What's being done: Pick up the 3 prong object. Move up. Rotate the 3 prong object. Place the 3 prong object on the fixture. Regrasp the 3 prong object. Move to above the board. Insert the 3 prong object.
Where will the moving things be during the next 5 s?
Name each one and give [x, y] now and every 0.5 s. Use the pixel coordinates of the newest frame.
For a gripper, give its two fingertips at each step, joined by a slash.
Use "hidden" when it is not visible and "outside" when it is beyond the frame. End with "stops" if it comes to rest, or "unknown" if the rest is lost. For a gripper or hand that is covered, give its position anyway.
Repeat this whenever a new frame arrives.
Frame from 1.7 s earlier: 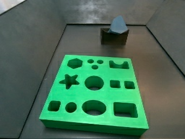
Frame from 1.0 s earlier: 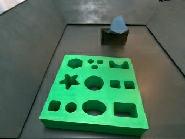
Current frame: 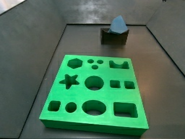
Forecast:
blue three-prong object: [118, 27] [118, 27] [118, 27] [118, 27] [118, 27] [118, 26] [118, 26] [118, 25] [121, 14] [126, 2] hidden
gripper: outside outside outside outside outside [129, 8]/[108, 7] [126, 22]/[108, 22] [120, 30]/[112, 30] [125, 16]/[116, 15] outside outside

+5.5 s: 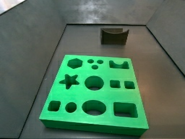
blue three-prong object: hidden hidden hidden [86, 1] [91, 1] [97, 1] [110, 0] [114, 0] [110, 2] [107, 9] [104, 16]
gripper: outside outside outside outside outside outside outside outside outside outside [113, 2]/outside

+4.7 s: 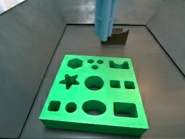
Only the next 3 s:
blue three-prong object: [106, 11] [103, 19] [101, 29] [99, 33] [97, 37] [96, 43] [96, 49]
gripper: outside [112, 7]/[99, 5] [109, 21]/[97, 18] [106, 27]/[95, 23] [104, 32]/[93, 29] [103, 36]/[92, 32] [101, 50]/[91, 46]

